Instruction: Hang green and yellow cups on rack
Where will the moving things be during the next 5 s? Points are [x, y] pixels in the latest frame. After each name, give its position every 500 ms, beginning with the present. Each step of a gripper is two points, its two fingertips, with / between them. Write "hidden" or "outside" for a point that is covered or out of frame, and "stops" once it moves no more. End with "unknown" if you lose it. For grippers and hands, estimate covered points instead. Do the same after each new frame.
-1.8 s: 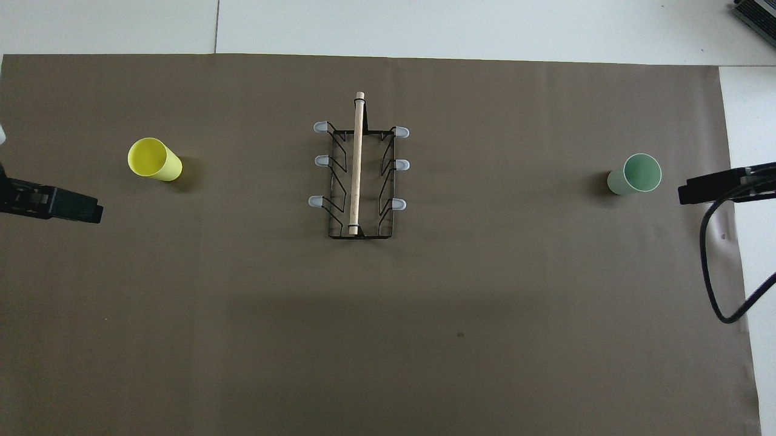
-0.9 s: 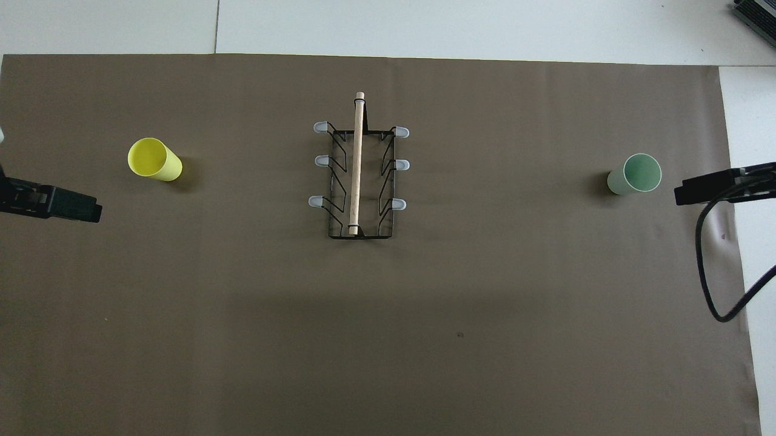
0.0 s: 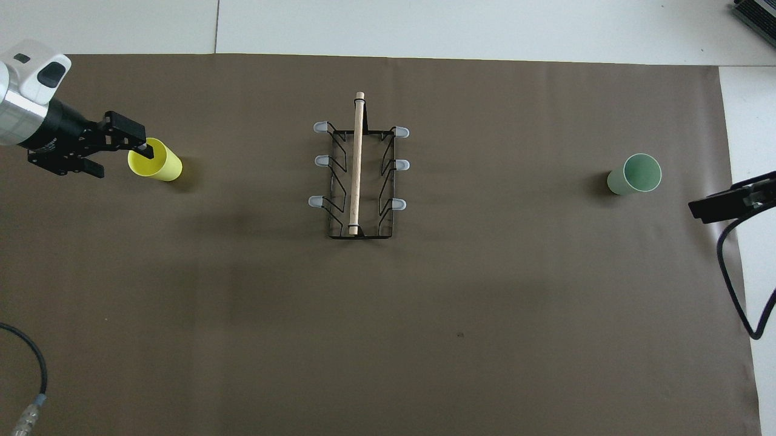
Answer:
yellow cup: [155, 160] [155, 160] [155, 160] [155, 160] [155, 160] [155, 160] [155, 160] [155, 160] [154, 159] [140, 146] [146, 142]
robot's left gripper: [147, 153]/[101, 171] [95, 160]/[81, 205] [111, 158]/[121, 201] [116, 158]/[133, 194] [128, 153]/[147, 188] [137, 150]/[158, 184] [141, 145]/[163, 180] [151, 142]/[172, 175] [155, 142]/[172, 169] [134, 125]/[150, 157] [152, 120]/[156, 157]
robot's right gripper: [763, 185]/[698, 208] [706, 172]/[663, 220] [616, 172]/[602, 223] [588, 163]/[591, 211] [568, 169]/[581, 211] [573, 164]/[591, 201] [584, 157]/[603, 194] [602, 157]/[621, 194] [614, 153]/[633, 190] [625, 152]/[644, 188] [630, 156]/[645, 181]

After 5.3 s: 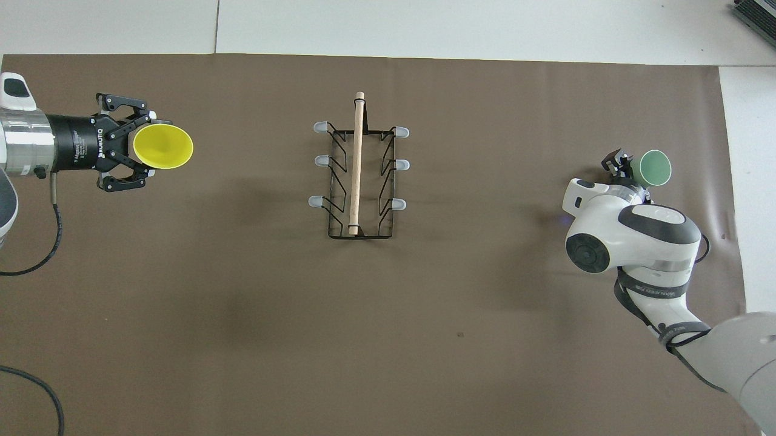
yellow cup: [160, 145] [205, 170] hidden [221, 189] hidden [266, 196] [273, 192] [281, 193] [292, 197] [304, 200] [315, 203]
green cup: [649, 170] [639, 156] [632, 144] [622, 131] hidden [554, 156] [509, 145] [501, 133] [463, 153] [444, 165] [435, 170]
robot's left gripper: [174, 125]/[170, 164] [207, 146]/[195, 185] [237, 164]/[226, 203] [238, 170]/[227, 209] [258, 176]/[244, 213] [275, 178]/[259, 214] [278, 171]/[263, 207] [284, 171]/[270, 207] [295, 177]/[281, 212] [308, 184]/[293, 218] [318, 183]/[298, 228]
robot's right gripper: [630, 156]/[645, 181] [618, 141]/[630, 167] [616, 131]/[625, 158] [592, 117]/[596, 149] [587, 128]/[581, 164] [553, 140]/[539, 177] [506, 130]/[487, 164] [494, 115]/[474, 146] [455, 139]/[432, 165] [445, 153]/[421, 177] [436, 158]/[411, 180]

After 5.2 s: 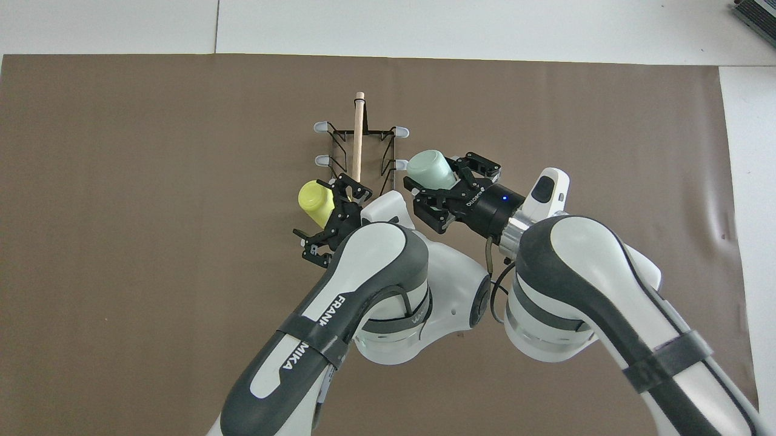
green cup: [432, 172] [443, 162] [454, 153] [452, 154] [442, 160] [414, 177] [400, 176] [393, 171] [389, 177] [388, 183] [392, 188]
robot's left gripper: [319, 183]/[298, 229] [317, 182]/[296, 227] [316, 180]/[296, 226] [312, 171]/[291, 218] [252, 128]/[226, 180] [172, 99]/[137, 147] [131, 111]/[80, 146] [140, 158]/[79, 166] [101, 189]/[33, 186] [83, 199]/[12, 195] [90, 207]/[20, 202]
robot's right gripper: [427, 160]/[401, 181] [422, 158]/[396, 179] [453, 138]/[428, 161] [452, 139]/[426, 162] [444, 143]/[418, 166] [418, 161]/[391, 183] [401, 160]/[374, 181] [396, 157]/[369, 178] [387, 167]/[361, 186] [393, 167]/[366, 187] [395, 173]/[369, 193]

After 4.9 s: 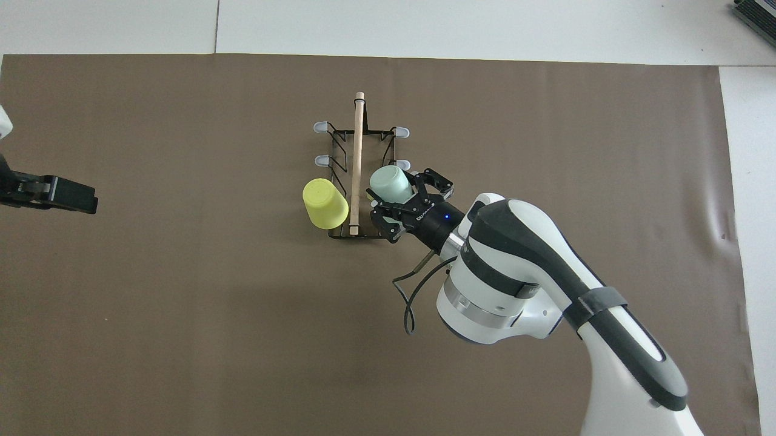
green cup: [392, 187] [392, 191] [395, 202] [392, 206] stops
robot's left gripper: [89, 205]/[18, 200] [92, 208]/[23, 203] [93, 208]/[23, 203] [96, 214]/[27, 209] [97, 214]/[27, 208] [99, 210]/[29, 205] [96, 210]/[27, 205] [110, 205]/[43, 199] [104, 209]/[37, 203] stops
robot's right gripper: [394, 172]/[368, 191] [393, 178]/[368, 197] [399, 181]/[370, 202] [409, 171]/[372, 197] [442, 127]/[405, 162] [473, 105]/[446, 150] [506, 119]/[497, 165] [576, 138]/[587, 184] [584, 153]/[583, 207] [616, 166]/[585, 208] [634, 180]/[592, 209]

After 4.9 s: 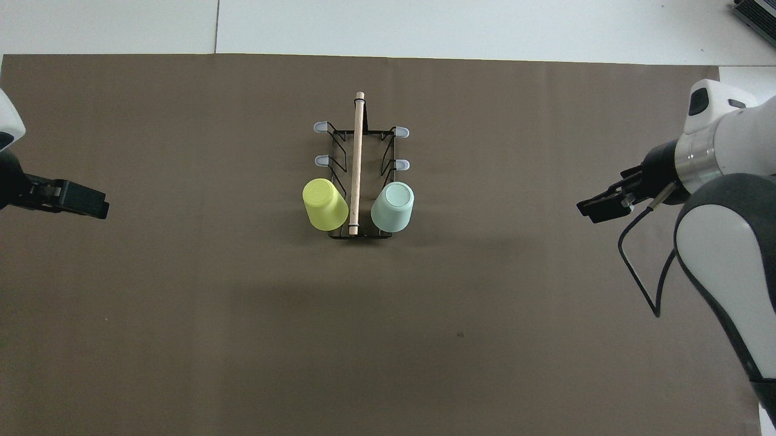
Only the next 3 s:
robot's right gripper: [624, 178]/[583, 207] [668, 193]/[615, 211] [664, 204]/[607, 215] [672, 203]/[614, 212] [687, 198]/[629, 205] [689, 199]/[630, 206] [696, 198]/[636, 206]

